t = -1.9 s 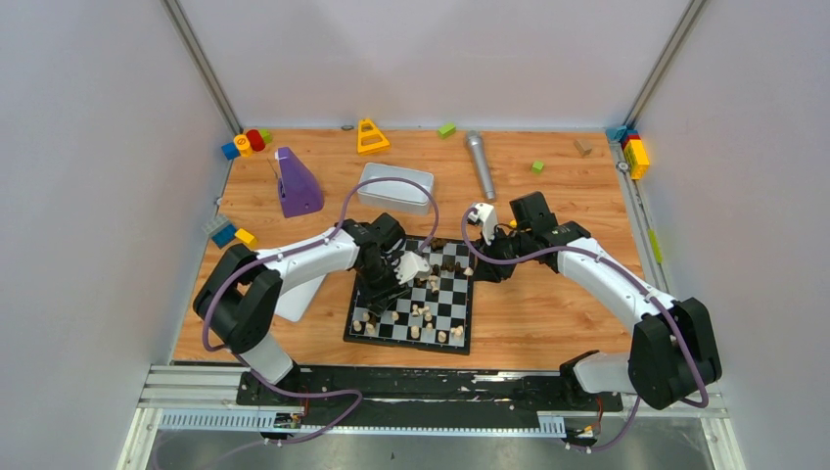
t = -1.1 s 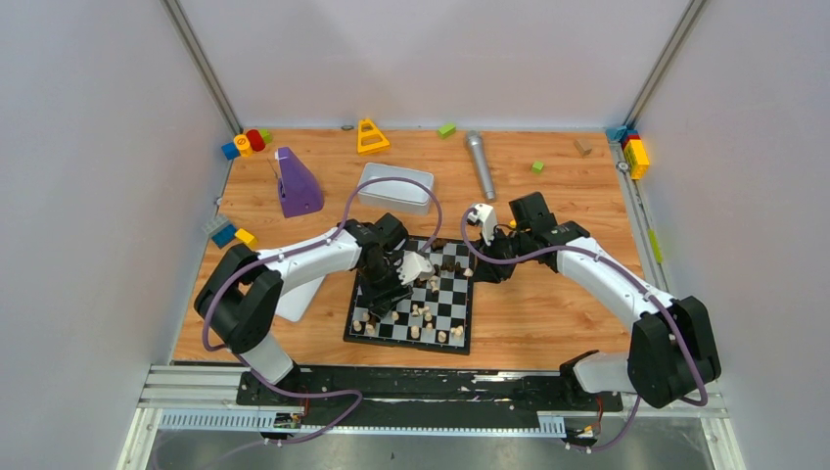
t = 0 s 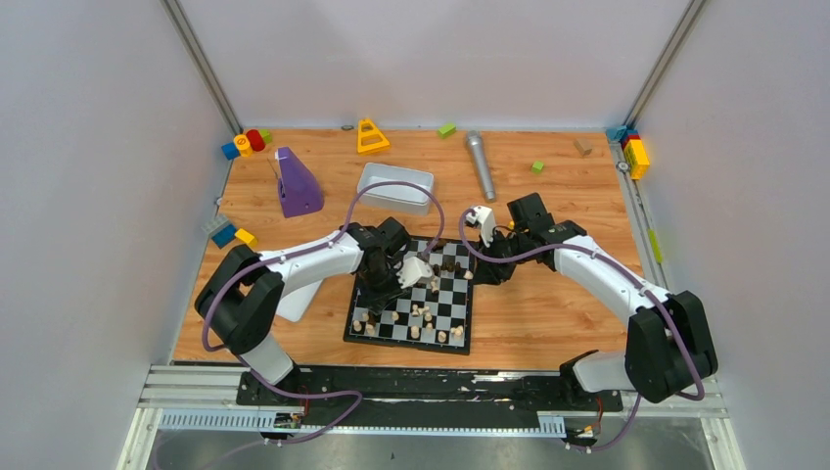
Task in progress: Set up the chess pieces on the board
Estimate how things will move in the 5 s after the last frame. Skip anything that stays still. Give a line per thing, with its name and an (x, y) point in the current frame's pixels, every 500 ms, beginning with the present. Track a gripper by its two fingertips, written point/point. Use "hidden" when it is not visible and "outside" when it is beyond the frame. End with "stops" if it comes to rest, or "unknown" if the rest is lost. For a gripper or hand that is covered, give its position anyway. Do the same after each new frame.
dark chess piece: (373, 314) (379, 316) (385, 319) (386, 319) (386, 319) (386, 319) (386, 319) hidden hidden (371, 253) (371, 253)
robot's left gripper: (378, 308)/(380, 313) (385, 303)/(386, 307) (385, 263)/(385, 263) (381, 258)/(386, 269) (390, 310)/(391, 325) (388, 314)/(389, 328) (388, 318)/(388, 323) (387, 316)/(388, 320) (393, 257)/(394, 260) (408, 226)/(410, 229) (407, 231)/(409, 233)

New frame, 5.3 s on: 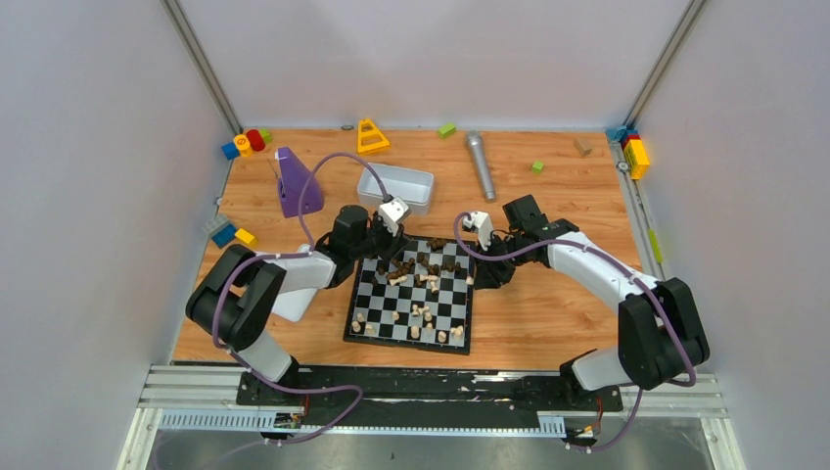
tall cream chess piece: (469, 280) (469, 280) (469, 281) (468, 283) (455, 278) (442, 271) hidden (455, 271) (453, 259) (449, 239) (446, 240)
robot's left gripper: (408, 237)/(410, 239) (409, 239)/(411, 241) (407, 243)/(412, 249) (396, 234)/(412, 252) (410, 237)/(412, 273) (442, 262)/(434, 290) (445, 265)/(440, 282) (445, 272)/(443, 278) (437, 245)/(438, 252) (448, 237)/(449, 243) (449, 240)/(450, 246)
robot's right gripper: (474, 286)/(476, 282) (474, 286)/(476, 282) (474, 287)/(476, 283) (474, 288)/(476, 284) (460, 281)/(461, 277) (447, 276)/(447, 273) (446, 278)/(446, 275) (446, 277)/(447, 274) (464, 241)/(468, 232) (456, 242)/(459, 235) (454, 241)/(455, 238)

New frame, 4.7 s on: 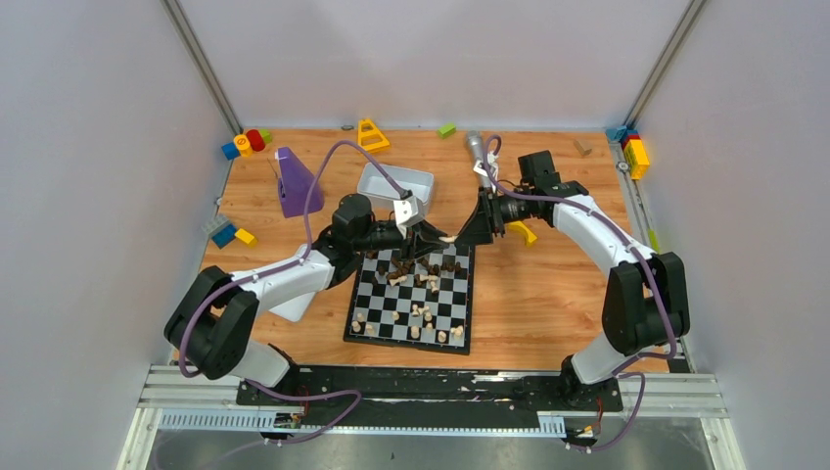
tall cream chess piece: (447, 239) (445, 241) (429, 261) hidden hidden hidden hidden hidden hidden (399, 331) (399, 331)
robot's left gripper: (448, 239)/(450, 245) (447, 237)/(450, 249) (364, 189)/(385, 216) (302, 196)/(330, 206) (301, 199)/(330, 209) (301, 199)/(330, 209) (302, 199)/(331, 209) (302, 199)/(331, 209) (305, 200)/(332, 213) (314, 210)/(338, 226) (310, 209)/(335, 225)
robot's right gripper: (455, 242)/(456, 236) (455, 240)/(455, 238) (440, 260)/(441, 255) (405, 305)/(404, 299) (406, 317)/(405, 311) (406, 326)/(404, 321) (403, 325)/(401, 320) (403, 330)/(399, 321) (391, 326)/(387, 301) (397, 293)/(400, 276) (391, 309)/(393, 294)

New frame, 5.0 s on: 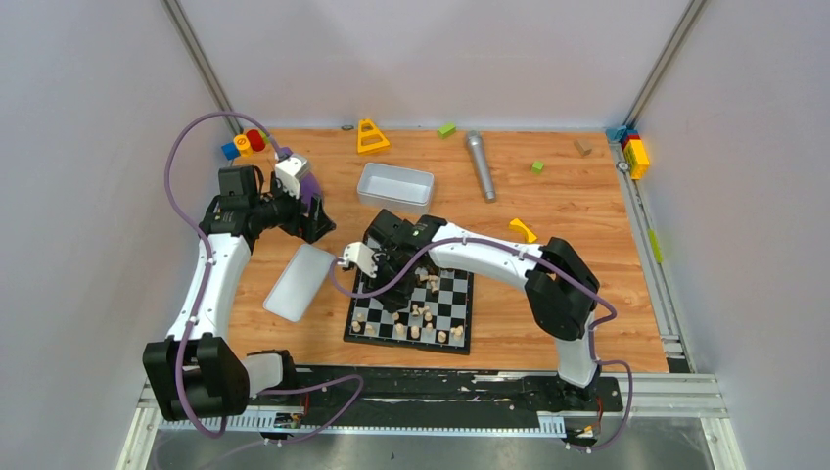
cream chess pawn: (396, 316) hidden hidden hidden hidden hidden hidden (375, 314) stops
robot's right gripper: (390, 311)/(392, 296) (393, 320)/(394, 306) (393, 317)/(393, 313) (381, 317)/(381, 313) (374, 316)/(374, 312) (373, 319)/(374, 309) (383, 298)/(386, 274) (433, 294)/(440, 276) (431, 293)/(438, 281) stops

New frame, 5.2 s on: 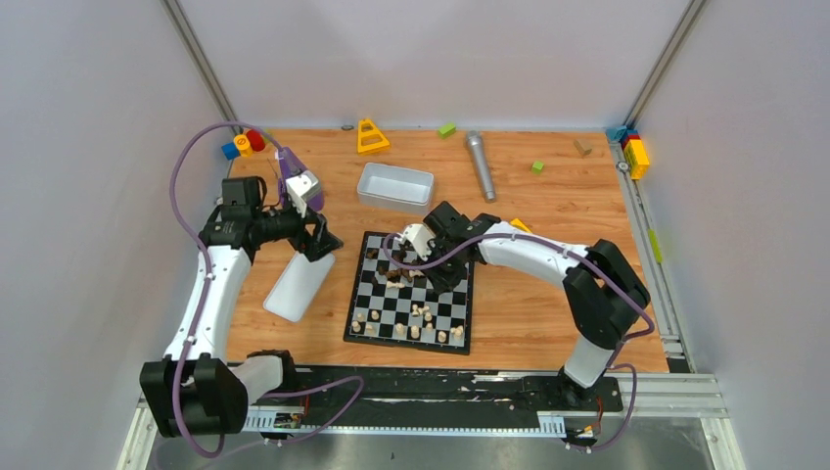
robot's left gripper: (325, 220)/(344, 243) (387, 235)/(387, 265) (418, 263)/(412, 285) (420, 272)/(416, 285) (418, 278)/(417, 281) (417, 283)/(417, 283) (398, 286)/(398, 286) (388, 305)/(388, 305) (384, 312)/(384, 312) stops
robot's right gripper: (438, 291)/(440, 287) (420, 288)/(421, 283) (417, 286)/(416, 281) (417, 284)/(417, 278) (418, 285)/(418, 279) (427, 279)/(429, 262) (462, 275)/(468, 257) stops

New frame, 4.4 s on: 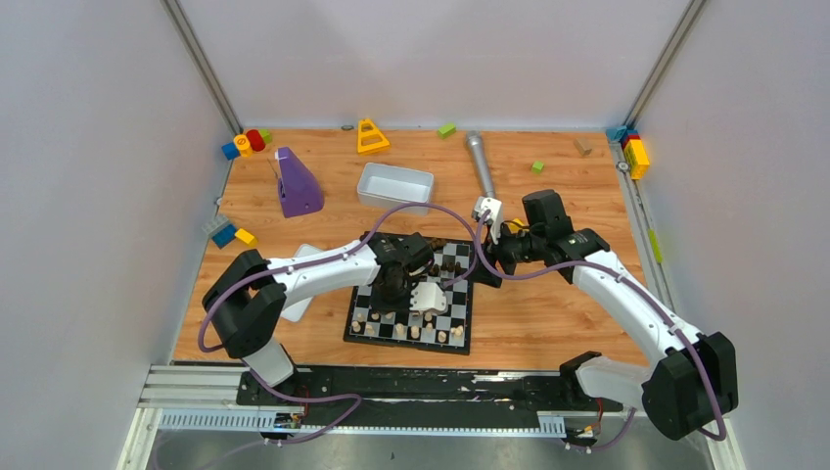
robot's left gripper: (384, 312)/(384, 313) (385, 310)/(384, 318) (387, 306)/(386, 319) (377, 259)/(381, 286) (338, 229)/(357, 264) (334, 227)/(355, 261) (334, 227)/(355, 261) (336, 225)/(357, 259) (353, 226)/(372, 258) (332, 210)/(357, 236) (319, 204)/(347, 229)
robot's right gripper: (467, 278)/(473, 260) (467, 278)/(473, 261) (469, 276)/(476, 259) (466, 276)/(473, 262) (424, 302)/(427, 283) (417, 315)/(419, 296) (417, 312)/(418, 303) (419, 304)/(420, 300) (425, 282)/(426, 278) (448, 288)/(449, 284) (462, 295)/(462, 292)

